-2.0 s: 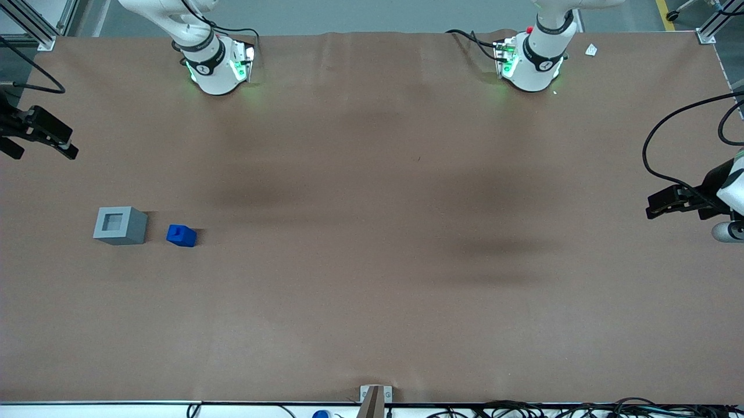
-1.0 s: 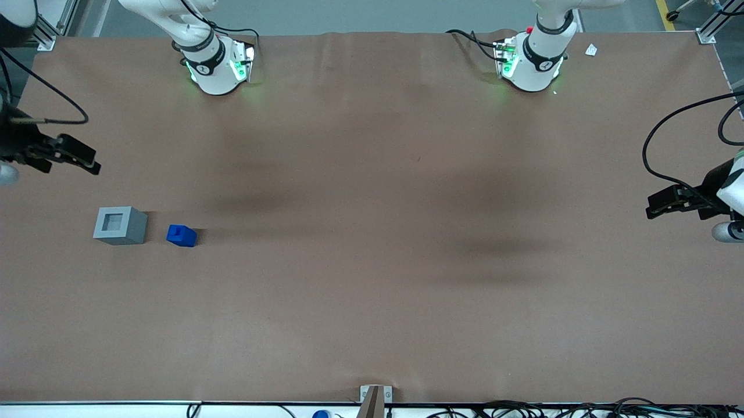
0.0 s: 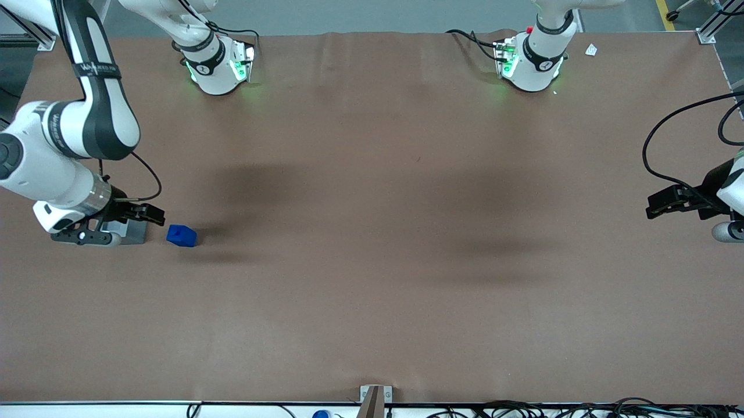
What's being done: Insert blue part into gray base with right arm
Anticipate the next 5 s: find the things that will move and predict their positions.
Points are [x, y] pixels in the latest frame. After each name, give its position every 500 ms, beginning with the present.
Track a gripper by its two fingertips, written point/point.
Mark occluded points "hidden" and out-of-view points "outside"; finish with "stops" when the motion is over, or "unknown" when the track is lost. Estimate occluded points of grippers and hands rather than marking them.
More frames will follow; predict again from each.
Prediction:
blue part: [181, 236] [181, 236] [181, 236] [181, 236] [181, 236] [173, 234] [144, 230] [117, 225] [101, 218] stops
left gripper: [163, 224]/[164, 216] [179, 234]/[182, 225] [189, 238]/[191, 230] [191, 238]/[193, 230] [187, 238]/[188, 229] [177, 236]/[179, 227] [147, 232]/[149, 223] [118, 226]/[120, 217] [102, 219]/[103, 211] stops

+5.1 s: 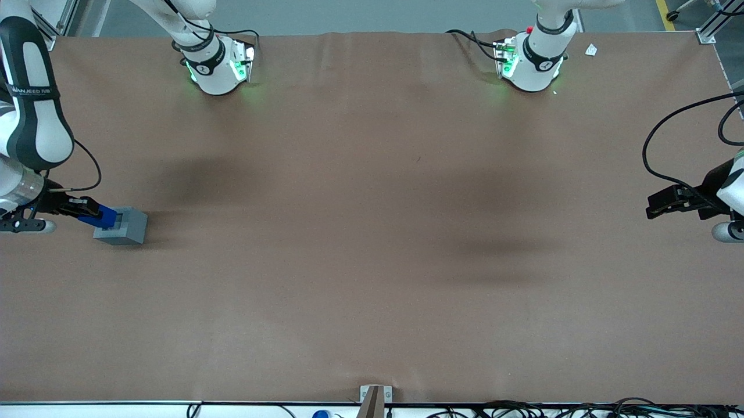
left gripper: [101, 218]/[102, 210] [102, 218]/[103, 210] [104, 219]/[105, 210] [105, 219]/[106, 211] [107, 219]/[108, 211] [111, 217]/[112, 209] [115, 214]/[117, 206] [120, 211]/[121, 203] [138, 202]/[140, 195] [128, 186]/[130, 179] [100, 173]/[102, 166]

